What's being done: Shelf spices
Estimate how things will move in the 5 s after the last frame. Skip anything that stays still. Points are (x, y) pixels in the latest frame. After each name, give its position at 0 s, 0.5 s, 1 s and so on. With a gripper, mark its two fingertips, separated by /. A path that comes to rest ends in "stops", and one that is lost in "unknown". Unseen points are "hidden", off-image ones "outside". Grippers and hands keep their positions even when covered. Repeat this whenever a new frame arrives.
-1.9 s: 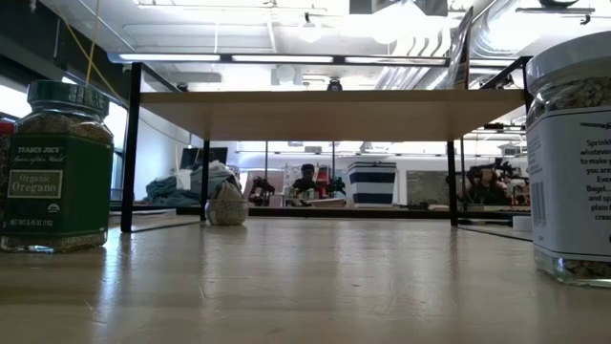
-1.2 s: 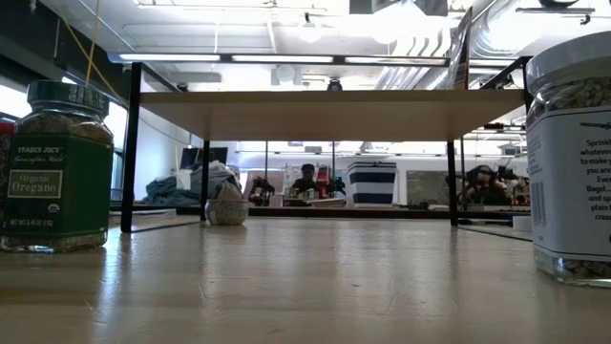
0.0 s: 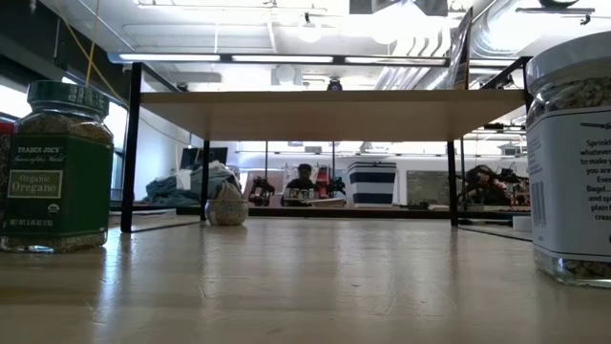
dark patterned spice canister: hidden hidden hidden hidden hidden hidden hidden (365, 31) (385, 48) (429, 45) (435, 53)
robot's right gripper: outside outside outside outside outside outside outside outside/(377, 25) (368, 40)/(389, 60) (413, 37)/(435, 56) (418, 52)/(439, 68)

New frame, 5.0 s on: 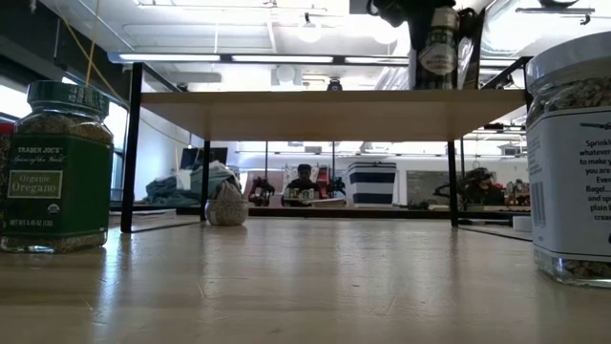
everything bagel seasoning jar: (588, 160) (588, 160) (588, 160) (588, 160) (588, 160) (588, 160) (588, 160) (588, 160) (559, 167) (560, 144) (544, 20)
robot's right gripper: (418, 51)/(440, 68) (413, 52)/(438, 71) (408, 53)/(435, 73) (393, 31)/(419, 56) outside outside outside outside (544, 113)/(558, 153) (527, 188)/(563, 208) outside/(596, 43)

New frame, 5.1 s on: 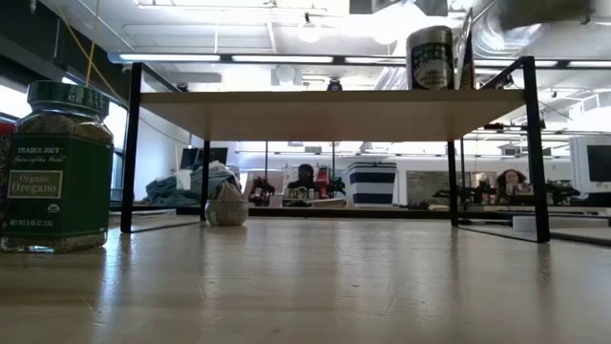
everything bagel seasoning jar: (542, 4) (373, 3) (357, 22) (354, 35) (351, 47) (350, 51) (350, 51) (350, 51) (354, 57) (359, 64) (362, 69)
robot's right gripper: outside outside (351, 19)/(363, 38) (343, 44)/(356, 61) (336, 40)/(360, 69) (335, 44)/(360, 71) (337, 36)/(362, 66) (338, 32)/(364, 62) (339, 46)/(358, 65) (335, 70)/(353, 79) (314, 47)/(334, 63)

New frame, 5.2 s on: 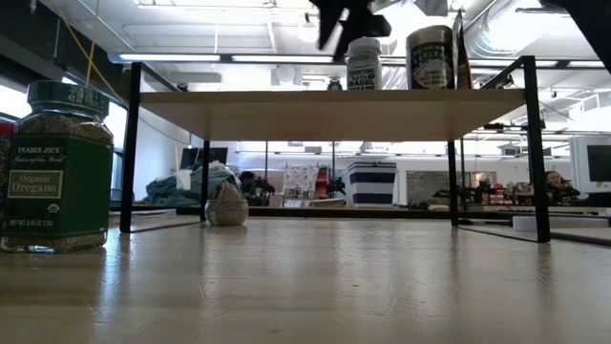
everything bagel seasoning jar: (364, 71) (363, 69) (362, 67) (365, 67) (373, 67) (382, 68) stops
robot's right gripper: (321, 51)/(335, 61) (357, 77)/(358, 77) (362, 76)/(362, 76) (341, 70)/(341, 70) (325, 50)/(325, 50) (356, 55)/(356, 55) (339, 35)/(339, 35) (322, 56)/(322, 56) (332, 64)/(332, 64) (334, 78)/(334, 78) (342, 74)/(342, 74)

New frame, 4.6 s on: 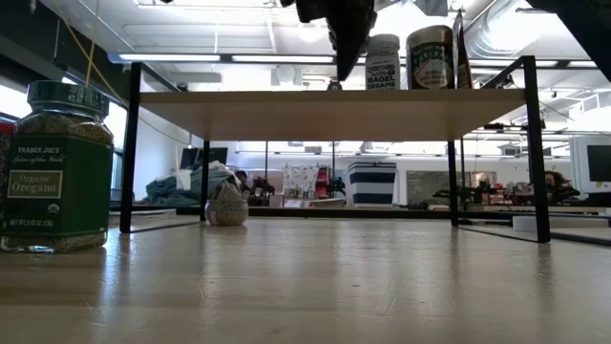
robot's left gripper: outside outside outside outside outside outside outside outside outside outside (33, 65)/outside
robot's right gripper: (342, 79)/(342, 79) (342, 75)/(342, 75) (341, 90)/(341, 90) (340, 85)/(340, 85) (341, 81)/(341, 81) (350, 55)/(350, 55) (346, 64)/(346, 64) (352, 65)/(352, 65) outside outside outside

